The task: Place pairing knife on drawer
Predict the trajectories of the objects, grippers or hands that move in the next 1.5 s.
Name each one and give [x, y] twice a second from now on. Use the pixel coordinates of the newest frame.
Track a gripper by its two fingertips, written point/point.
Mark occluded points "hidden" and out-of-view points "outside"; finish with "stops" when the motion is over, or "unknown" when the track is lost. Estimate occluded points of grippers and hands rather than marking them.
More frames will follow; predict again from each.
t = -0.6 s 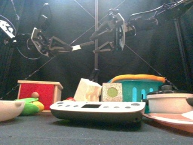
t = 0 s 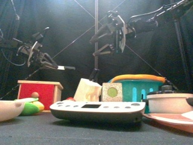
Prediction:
paring knife with black handle: [64, 68] [56, 83] stops
left gripper: [58, 66]/[58, 69] [49, 80]/[47, 81] [47, 77]/[44, 80] [46, 74]/[41, 79]
right gripper: [90, 42]/[93, 54] [88, 47]/[92, 58] [88, 48]/[92, 59] [88, 49]/[92, 60]

